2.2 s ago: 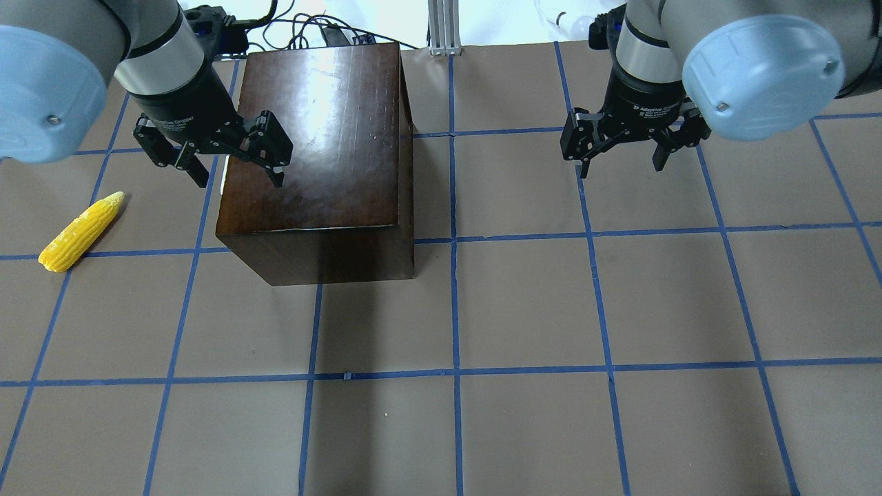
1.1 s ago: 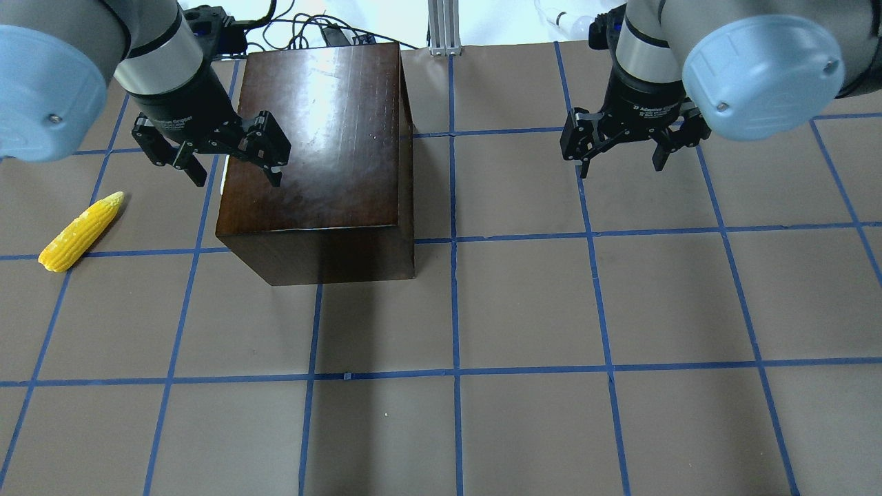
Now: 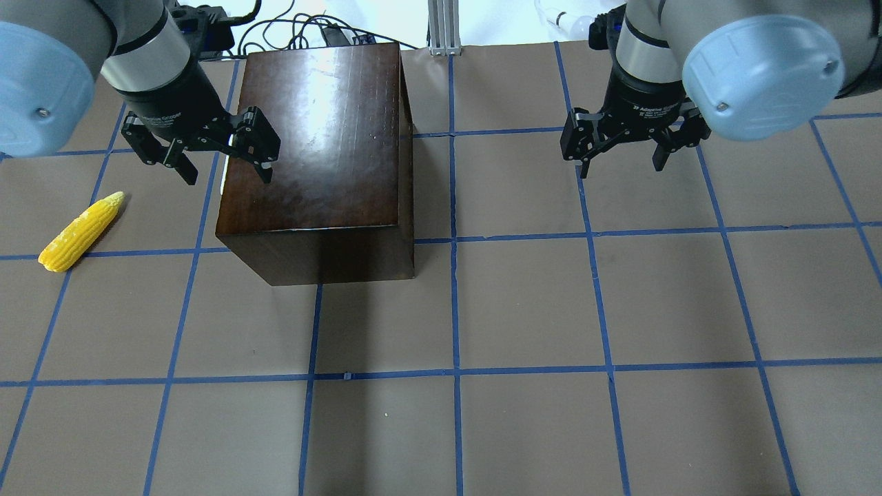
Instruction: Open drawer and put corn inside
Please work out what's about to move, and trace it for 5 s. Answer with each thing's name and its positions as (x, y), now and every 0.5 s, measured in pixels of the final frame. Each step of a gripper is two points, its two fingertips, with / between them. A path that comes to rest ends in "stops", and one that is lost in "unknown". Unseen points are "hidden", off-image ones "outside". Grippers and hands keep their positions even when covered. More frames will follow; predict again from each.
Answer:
robot's left gripper: (198, 178)/(267, 176) (173, 173)/(241, 167) (125, 143)/(190, 130) (103, 136)/(157, 122) (138, 142)/(180, 130) (169, 155)/(206, 143) (189, 156)/(223, 143) (200, 162)/(233, 150) (208, 168)/(240, 155) (213, 175)/(245, 161) (212, 177)/(243, 164)

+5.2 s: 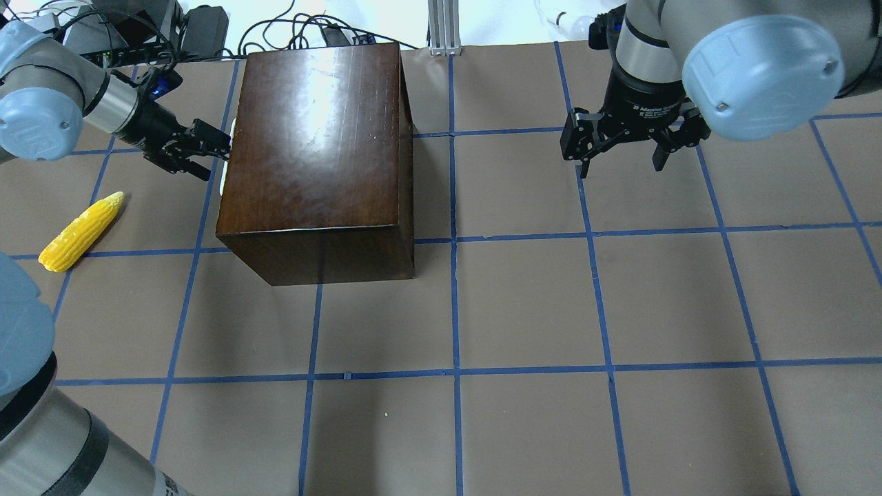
wooden drawer with white handle: (289, 163) (287, 163) (284, 163) (281, 163) (278, 163) (274, 163) (271, 163) (263, 163) (252, 164) (242, 164) (234, 166)
robot's left gripper: (211, 176)/(242, 164) (208, 174)/(239, 164) (204, 173)/(235, 163) (200, 173)/(231, 165) (197, 173)/(228, 166) (195, 171)/(226, 163) (188, 164)/(220, 157) (181, 164)/(214, 157) (170, 166)/(202, 159) (158, 168)/(189, 161) (148, 171)/(179, 166)

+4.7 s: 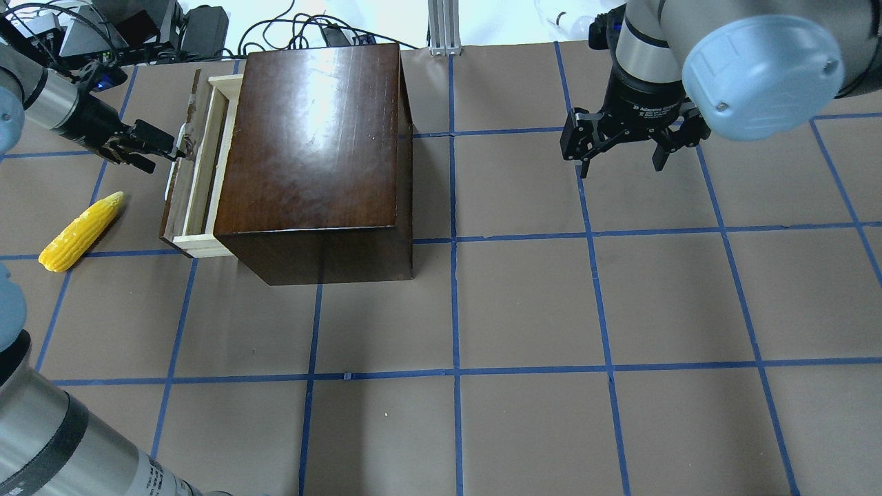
yellow corn cob: (81, 231) (81, 231) (81, 231) (81, 231) (81, 231) (81, 231) (81, 231) (81, 231) (81, 231) (80, 231) (65, 216)
wooden drawer with white handle: (238, 164) (230, 167) (223, 168) stops
robot's left gripper: (154, 169)/(185, 163) (143, 172)/(174, 168) (134, 171)/(166, 169) (123, 166)/(156, 165) (69, 159)/(105, 159) (23, 185)/(56, 193) (23, 208)/(56, 227) (44, 222)/(73, 244) (58, 230)/(84, 251) (66, 236)/(85, 252) (54, 223)/(67, 234)

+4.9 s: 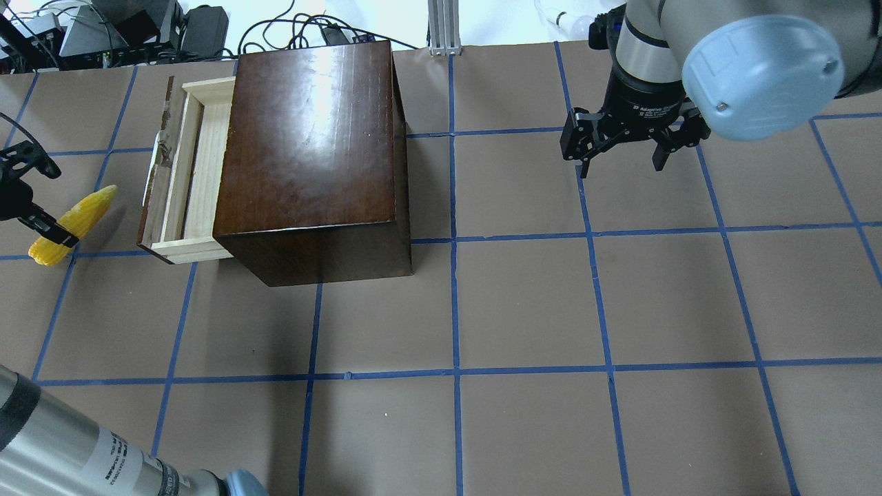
yellow corn cob: (72, 226) (47, 184) (44, 132) (90, 110) (142, 110) (181, 128) (203, 147) (206, 152) stops
robot's left gripper: (61, 232)/(73, 242) (34, 193)/(49, 203) (34, 144)/(46, 148) (76, 118)/(91, 119) (146, 120)/(161, 118) (182, 147)/(196, 144) (203, 160)/(216, 157) (188, 152)/(227, 143) (154, 128)/(203, 117) (150, 106)/(211, 94) (216, 137)/(282, 127)

